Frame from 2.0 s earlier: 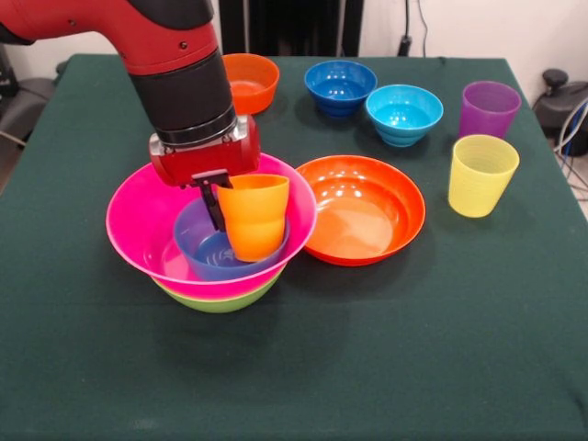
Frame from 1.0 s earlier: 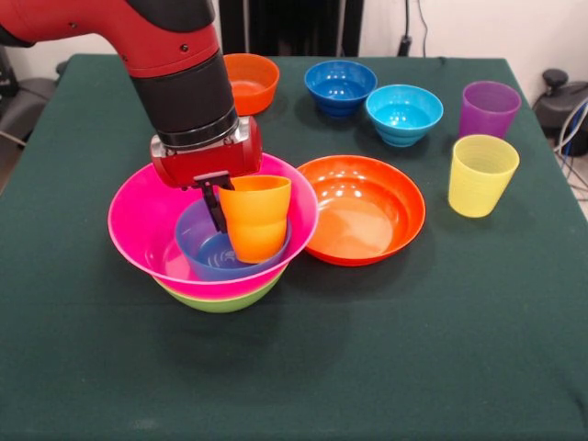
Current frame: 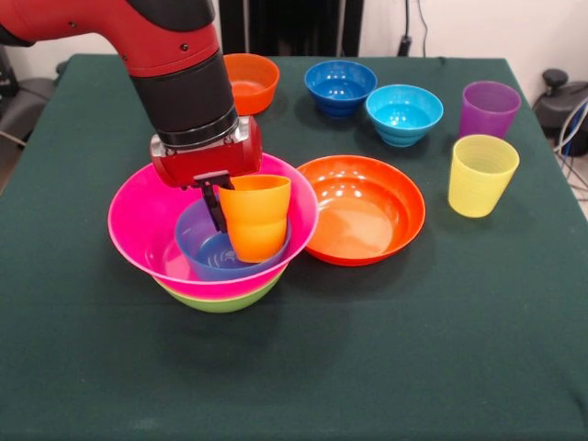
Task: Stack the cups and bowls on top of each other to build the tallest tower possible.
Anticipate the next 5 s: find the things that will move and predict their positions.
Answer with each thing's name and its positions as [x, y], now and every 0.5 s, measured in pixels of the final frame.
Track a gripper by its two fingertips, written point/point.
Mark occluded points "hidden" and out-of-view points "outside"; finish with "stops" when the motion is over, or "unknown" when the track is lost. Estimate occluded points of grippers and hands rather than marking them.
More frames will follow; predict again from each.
orange cup: [255, 218] [255, 218] [250, 219] [246, 219] [243, 219] [233, 223] stops
translucent blue bowl: [233, 239] [233, 239] [233, 239] [233, 239] [226, 237] [219, 236] stops
gripper: [237, 228]/[237, 228] [237, 228]/[237, 228] [230, 229]/[230, 229] [226, 229]/[226, 229] [234, 231]/[198, 237] [226, 233]/[189, 238] [226, 233]/[189, 238] [225, 232]/[187, 237] [216, 208]/[177, 213] [214, 93]/[172, 99] outside

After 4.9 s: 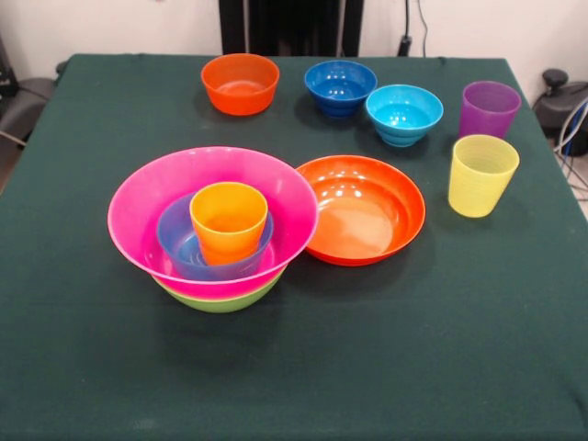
gripper: [214, 0]/[171, 7] outside [411, 15]/[364, 22] [387, 73]/[347, 76] [350, 96]/[313, 97] [354, 87]/[317, 86] [361, 72]/[323, 71] [306, 35]/[265, 30] [285, 48]/[246, 43] [309, 78]/[271, 75] [326, 84]/[290, 83]

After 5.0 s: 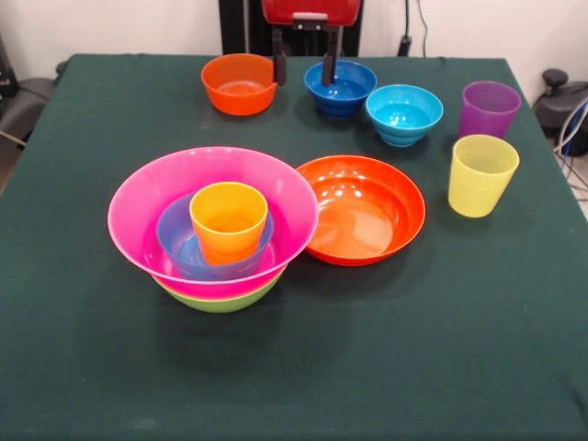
gripper: [326, 84]/[290, 83] [329, 86]/[295, 85] [332, 90]/[297, 89] [345, 92]/[309, 92] [355, 95]/[321, 96] [335, 95]/[300, 95] [285, 104]/[251, 104] [317, 108]/[285, 110] [343, 86]/[312, 90] [326, 69]/[294, 72] [337, 79]/[306, 82]

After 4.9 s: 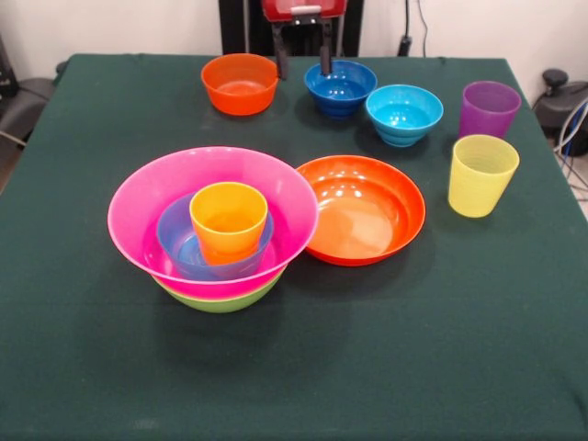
gripper: [333, 77]/[302, 80] [369, 87]/[340, 91] [368, 90]/[339, 95] [365, 91]/[336, 95] [353, 90]/[324, 94] [344, 89]/[315, 93] [351, 99]/[323, 103] [357, 124]/[330, 128] [354, 123]/[327, 128] [319, 88]/[289, 91] [325, 86]/[295, 88]

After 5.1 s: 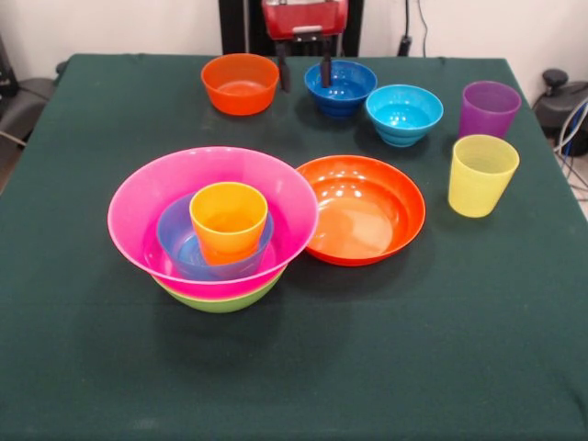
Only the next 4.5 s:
gripper: [329, 87]/[299, 89] [351, 84]/[320, 87] [335, 69]/[305, 71] [333, 54]/[302, 56] [329, 55]/[300, 58] [335, 57]/[306, 59] [328, 53]/[299, 54] [307, 68]/[275, 67] [306, 97]/[272, 95] [309, 114]/[273, 112]

